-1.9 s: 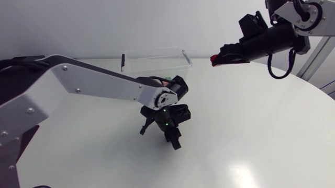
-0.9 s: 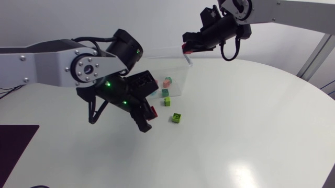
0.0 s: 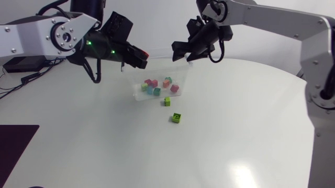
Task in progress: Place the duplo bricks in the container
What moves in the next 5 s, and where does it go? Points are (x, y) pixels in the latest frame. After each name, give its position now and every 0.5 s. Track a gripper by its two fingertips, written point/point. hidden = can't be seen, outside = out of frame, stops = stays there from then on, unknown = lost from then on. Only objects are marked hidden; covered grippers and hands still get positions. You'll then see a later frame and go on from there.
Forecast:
red duplo brick: (144, 55) (149, 66) (155, 77) (159, 86) (159, 86) (159, 86) hidden hidden hidden hidden (159, 86)
lime green duplo brick: (176, 118) (176, 118) (176, 118) (176, 118) (176, 119) (182, 114) (197, 103) (212, 91) (219, 85) (219, 81) (220, 79)
robot's left gripper: (142, 59)/(146, 62) (146, 52)/(150, 54) (139, 45)/(147, 47) (137, 46)/(154, 50) (128, 47)/(149, 53) (132, 76)/(151, 83) (151, 100)/(170, 108) (160, 102)/(178, 108) (159, 106)/(175, 111) (162, 106)/(176, 109) (161, 102)/(173, 105)
robot's right gripper: (172, 60)/(188, 61) (178, 86)/(196, 83) (175, 118)/(190, 110) (171, 118)/(184, 109) (171, 120)/(182, 112) (175, 121)/(180, 118) (198, 103)/(203, 101) (213, 94)/(219, 93) (213, 79)/(219, 77) (216, 79)/(222, 77) (217, 82)/(223, 80)

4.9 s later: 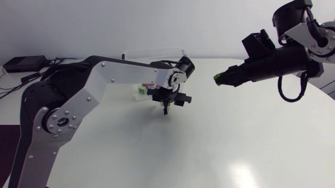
lime green duplo brick: (219, 79) (221, 81) (223, 83) (222, 84) (222, 84) (218, 77) (209, 68) (198, 62) (192, 55) (182, 48) (171, 82)
lime green duplo brick: (167, 102) (167, 102) (167, 102) (168, 102) (168, 105) (167, 94) (159, 70) (139, 45) (140, 86) stops
robot's left gripper: (161, 102)/(174, 105) (160, 98)/(171, 100) (162, 101)/(173, 103) (165, 103)/(170, 103) (165, 104)/(170, 105) (165, 95)/(170, 96) (153, 71)/(159, 72) (136, 47)/(143, 46) (124, 52)/(141, 52) (109, 41)/(134, 40) (91, 39)/(118, 39)
robot's right gripper: (216, 82)/(222, 80) (218, 84)/(224, 83) (219, 87)/(225, 86) (219, 86)/(225, 85) (219, 86)/(225, 85) (218, 86)/(224, 85) (203, 69)/(210, 68) (194, 66)/(200, 65) (189, 58)/(195, 57) (178, 50)/(184, 50) (170, 58)/(181, 58)

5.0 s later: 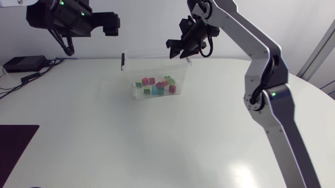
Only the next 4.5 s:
lime green duplo brick: (171, 82) (168, 82) (164, 82) stops
robot's left gripper: (91, 39)/(118, 39) (87, 41)/(114, 41) (88, 43)/(116, 43) (81, 51)/(110, 50) (68, 59)/(98, 58) (50, 74)/(82, 74) (39, 89)/(71, 90) (32, 97)/(66, 99) (31, 105)/(65, 107) (40, 114)/(71, 116)
robot's right gripper: (170, 58)/(181, 58) (158, 61)/(176, 63) (178, 62)/(198, 65) (196, 61)/(219, 64) (223, 70)/(249, 71) (246, 90)/(274, 90) (265, 108)/(294, 106) (272, 114)/(303, 112) (272, 115)/(304, 113) (267, 115)/(298, 115)

